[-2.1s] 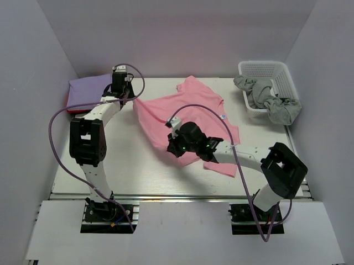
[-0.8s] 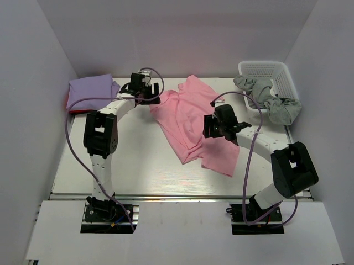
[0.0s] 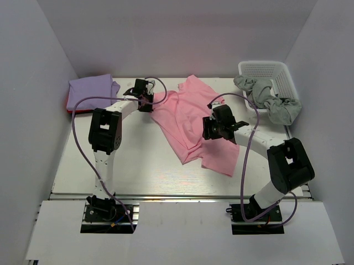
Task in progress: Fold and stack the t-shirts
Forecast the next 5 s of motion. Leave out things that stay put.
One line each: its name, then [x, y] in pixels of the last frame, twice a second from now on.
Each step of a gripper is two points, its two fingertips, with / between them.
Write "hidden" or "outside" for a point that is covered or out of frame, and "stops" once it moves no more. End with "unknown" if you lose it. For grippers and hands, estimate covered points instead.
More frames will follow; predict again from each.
pink t-shirt: [196, 125] [195, 125] [195, 124] [194, 124] [194, 124] [190, 125] [175, 133] [166, 139] [166, 139] [167, 139] [179, 136]
robot's left gripper: [151, 111]/[151, 111] [148, 102]/[148, 102] [143, 97]/[143, 97] [141, 99]/[141, 99] [141, 100]/[141, 100] [130, 100]/[130, 100] [110, 125]/[110, 125] [91, 136]/[107, 127] [109, 132]/[125, 124] [127, 133]/[140, 130] [139, 122]/[148, 120]
robot's right gripper: [203, 135]/[211, 133] [195, 136]/[202, 133] [191, 134]/[198, 130] [173, 149]/[178, 144] [177, 146]/[177, 146] [163, 149]/[163, 149] [141, 178]/[141, 178] [137, 200]/[134, 189] [153, 168]/[159, 155] [183, 137]/[196, 135] [198, 127]/[211, 130]

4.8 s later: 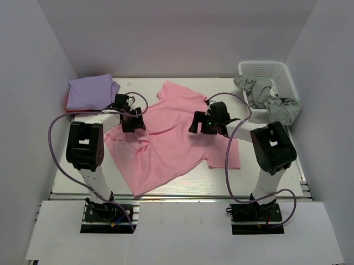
pink t-shirt: [170, 138] [191, 133] [196, 131] stops
robot's left gripper: [134, 131]/[145, 128] [147, 110]/[155, 109] [142, 109]/[151, 108] [140, 113]/[149, 112] [144, 111]/[144, 111] [133, 97]/[133, 97] [120, 94]/[135, 97] [136, 106]/[150, 107] [150, 119]/[161, 120] [153, 119]/[159, 120] [155, 117]/[155, 117]
robot's right gripper: [190, 130]/[204, 131] [210, 127]/[223, 133] [214, 129]/[228, 134] [214, 130]/[228, 134] [215, 129]/[228, 134] [217, 129]/[231, 134] [216, 129]/[230, 133] [206, 133]/[220, 134] [210, 135]/[225, 136] [211, 139]/[226, 140] [211, 139]/[225, 140]

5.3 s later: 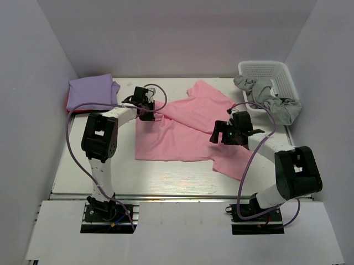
pink t-shirt: [195, 130] [192, 132] [191, 132] [189, 132] [189, 132] [189, 132] [189, 132] [189, 132] [189, 132] [188, 134] [184, 138]
robot's left gripper: [154, 119]/[154, 119] [142, 124]/[142, 124] [135, 114]/[135, 114] [131, 119]/[131, 119] [126, 120]/[142, 118] [129, 131]/[142, 129] [137, 126]/[145, 125] [140, 122]/[141, 122] [136, 123]/[136, 123] [139, 137]/[139, 137] [136, 133]/[136, 133]
robot's right gripper: [211, 139]/[225, 141] [213, 141]/[228, 143] [214, 141]/[229, 143] [213, 141]/[228, 143] [213, 139]/[228, 141] [211, 143]/[226, 145] [212, 141]/[227, 143] [212, 141]/[227, 143] [212, 143]/[227, 145] [212, 145]/[226, 147] [213, 149]/[228, 151]

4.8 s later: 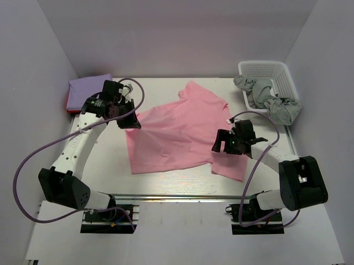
pink t-shirt: [185, 136] [183, 140] [183, 140] [184, 139] [182, 135] [182, 135] [183, 134] [186, 129] [188, 126] stops
robot's left gripper: [140, 127]/[140, 127] [119, 159]/[128, 156] [121, 150]/[137, 144] [132, 163]/[132, 163] [136, 136]/[136, 136] [132, 146]/[142, 144] [134, 156]/[138, 155] [140, 139]/[140, 139] [143, 120]/[156, 118] [133, 126]/[150, 123] [137, 134]/[146, 133]
robot's right gripper: [213, 149]/[227, 150] [214, 149]/[228, 151] [215, 151]/[229, 152] [214, 150]/[228, 152] [214, 147]/[229, 149] [213, 143]/[227, 144] [212, 144]/[226, 146] [212, 145]/[226, 146] [211, 141]/[225, 142] stops

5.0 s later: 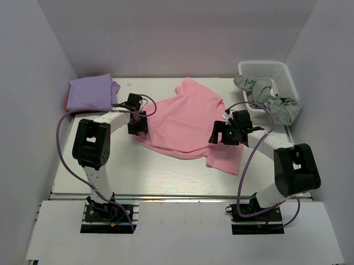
robot's left gripper: [137, 134]/[146, 132] [140, 133]/[140, 133] [151, 117]/[151, 117] [161, 115]/[175, 114] [139, 123]/[154, 122] [139, 128]/[149, 128] [145, 131]/[150, 131] [146, 135]/[146, 135] [142, 131]/[142, 131] [132, 147]/[145, 144] [133, 147]/[147, 145]

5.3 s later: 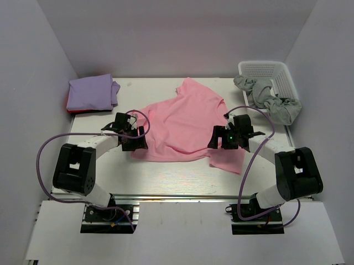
pink t-shirt: [188, 128] [188, 128] [188, 128] [188, 128] [188, 128] [188, 128] [186, 126] [188, 118] [199, 107] [209, 104] [209, 109]
robot's left gripper: [135, 149]/[148, 147] [137, 150]/[147, 148] [138, 153]/[142, 152] [139, 153]/[140, 153] [146, 147]/[146, 147] [144, 150]/[145, 150] [144, 158]/[144, 158] [141, 117]/[141, 117] [122, 82]/[122, 82] [96, 67]/[96, 67] [67, 78]/[67, 78]
robot's right gripper: [208, 146]/[222, 146] [208, 146]/[222, 146] [208, 146]/[221, 146] [208, 145]/[221, 145] [221, 148]/[237, 152] [227, 166]/[243, 174] [231, 166]/[231, 166] [251, 106]/[251, 106] [295, 60]/[295, 60] [338, 50]/[338, 50] outside

